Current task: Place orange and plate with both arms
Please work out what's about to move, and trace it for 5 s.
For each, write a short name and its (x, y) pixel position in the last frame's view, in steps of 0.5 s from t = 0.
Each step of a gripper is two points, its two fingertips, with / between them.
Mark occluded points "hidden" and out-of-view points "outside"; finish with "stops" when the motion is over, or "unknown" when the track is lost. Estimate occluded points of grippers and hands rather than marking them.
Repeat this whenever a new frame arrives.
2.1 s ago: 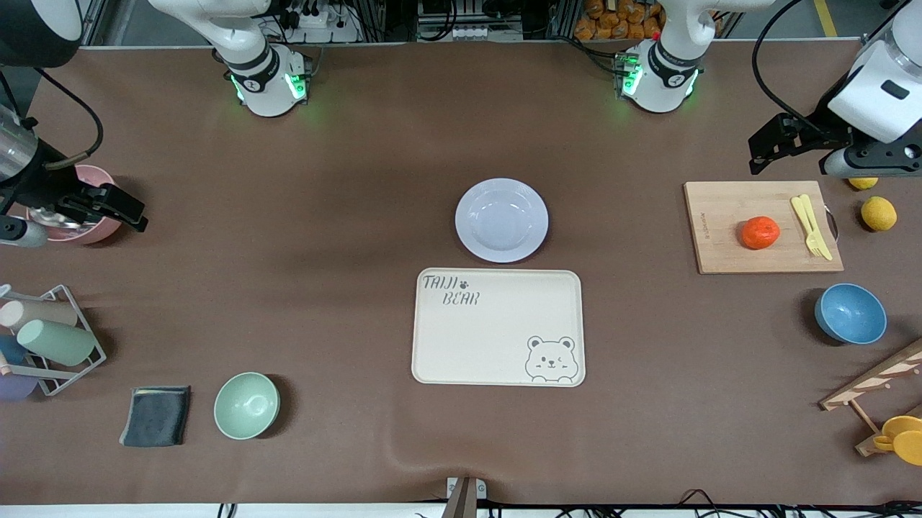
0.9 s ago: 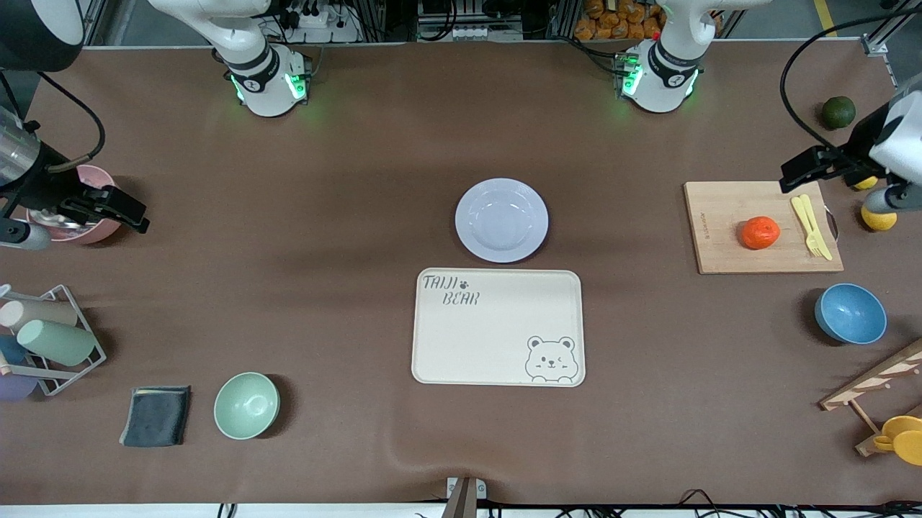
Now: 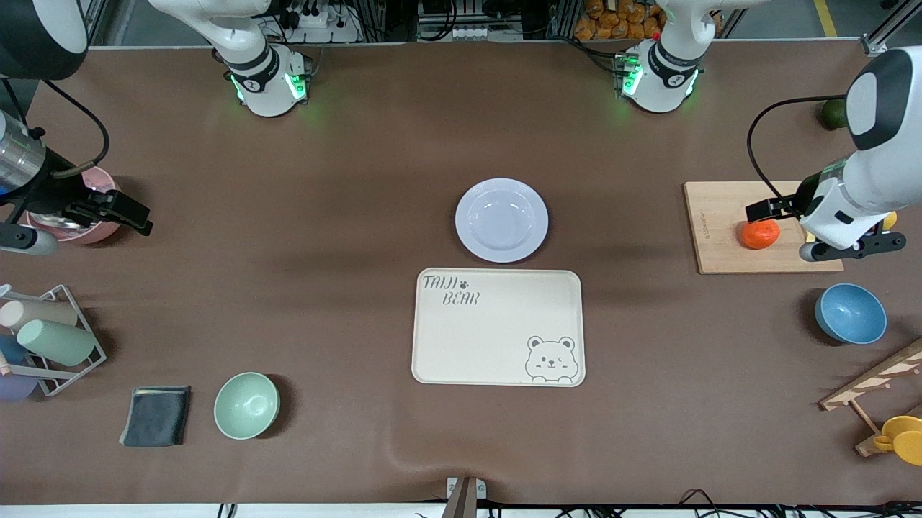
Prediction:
orange: (759, 233) (759, 233) (759, 233) (759, 233) (759, 233) (759, 233) (761, 233) (761, 235) (769, 239) (777, 244) (738, 241)
robot's left gripper: (752, 218)/(801, 210) (742, 225)/(789, 217) (762, 223)/(806, 219) (753, 224)/(797, 226) (753, 222)/(794, 226) (748, 225)/(788, 230) (748, 226)/(787, 232) (742, 228)/(778, 234) (749, 234)/(779, 239) (761, 240)/(795, 245) (720, 238)/(756, 240)
robot's right gripper: (92, 222)/(147, 230) (105, 224)/(157, 231) (109, 226)/(160, 232) (111, 226)/(163, 231) (118, 225)/(169, 230) (158, 221)/(202, 224) (193, 217)/(231, 219) (229, 220)/(260, 223) (259, 223)/(285, 228) (287, 227)/(304, 230) (318, 236)/(331, 235)

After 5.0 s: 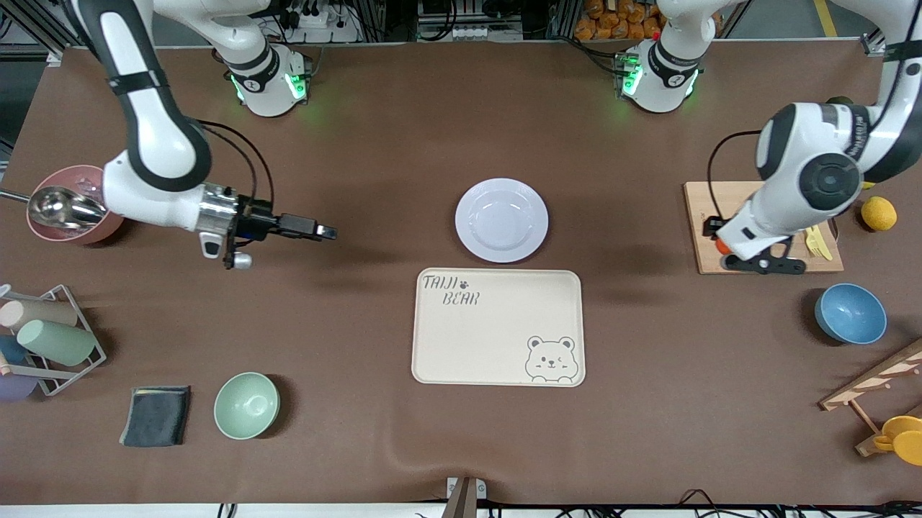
orange: (733, 240) hidden hidden hidden hidden (494, 217) (494, 217) hidden hidden (494, 217) (494, 217)
robot's left gripper: (714, 236)/(749, 239) (628, 220)/(662, 221) (547, 206)/(579, 206) (500, 189)/(529, 190) (492, 200)/(520, 200) (484, 209)/(512, 208) (481, 214)/(510, 213) (470, 222)/(508, 219) (532, 244)/(578, 235) (629, 266)/(679, 255) (672, 248)/(727, 241)
robot's right gripper: (323, 236)/(336, 234) (349, 240)/(364, 240) (366, 245)/(378, 242) (370, 244)/(382, 241) (370, 244)/(383, 240) (370, 245)/(384, 240) (370, 245)/(384, 240) (376, 246)/(389, 242) (409, 241)/(422, 237) (422, 235)/(434, 232) (440, 231)/(453, 228)

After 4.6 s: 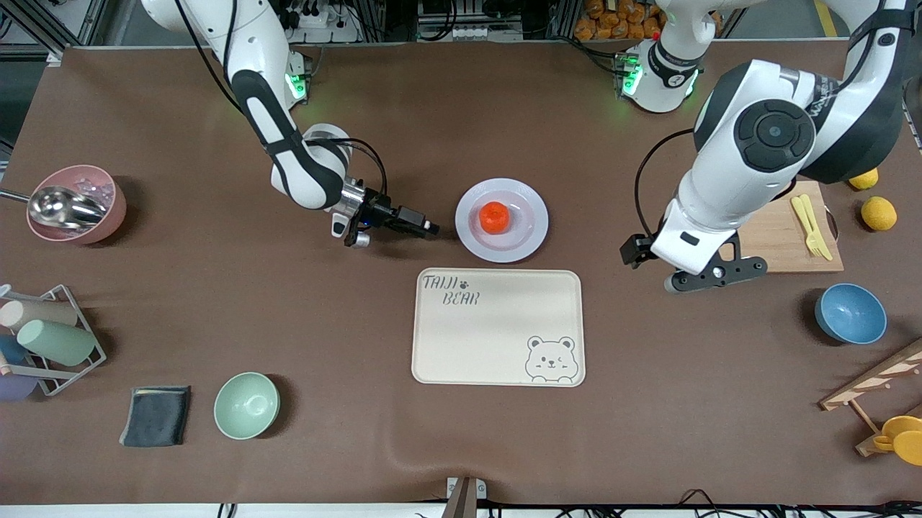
orange: (494, 217) (494, 217) (494, 217) (494, 217) (508, 232) (515, 237) (517, 246) (501, 287) (501, 316) (503, 327) (500, 330)
white plate: (501, 220) (501, 220) (501, 220) (503, 220) (506, 221) (511, 222) (513, 230) (499, 270) (499, 302) (501, 312) (498, 317)
robot's left gripper: (634, 263)/(685, 253) (688, 241)/(744, 235) (755, 185)/(816, 186) (752, 174)/(811, 177) (751, 171)/(811, 175) (755, 170)/(816, 174) (754, 169)/(816, 173) (754, 169)/(816, 173) (747, 167)/(809, 172) (753, 168)/(815, 172) (756, 169)/(817, 173)
robot's right gripper: (426, 233)/(438, 230) (444, 230)/(457, 227) (455, 229)/(466, 227) (464, 226)/(472, 225) (470, 228)/(471, 227) (474, 231)/(474, 231) (477, 233)/(478, 233) (453, 277)/(454, 277) (459, 306)/(459, 306) (461, 315)/(462, 315) (455, 321)/(457, 322)

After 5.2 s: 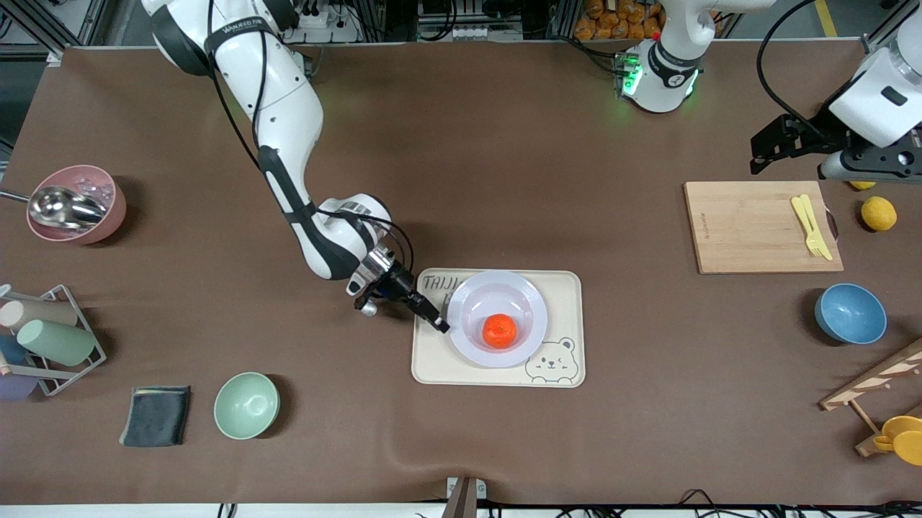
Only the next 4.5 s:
robot's right gripper: (442, 327)/(448, 330) (434, 331)/(441, 334) (420, 347)/(427, 354) (386, 368)/(393, 378) (348, 376)/(356, 386) (267, 364)/(283, 375) (171, 327)/(207, 330) (98, 277)/(147, 283) (102, 234)/(154, 242) (85, 189)/(141, 196)

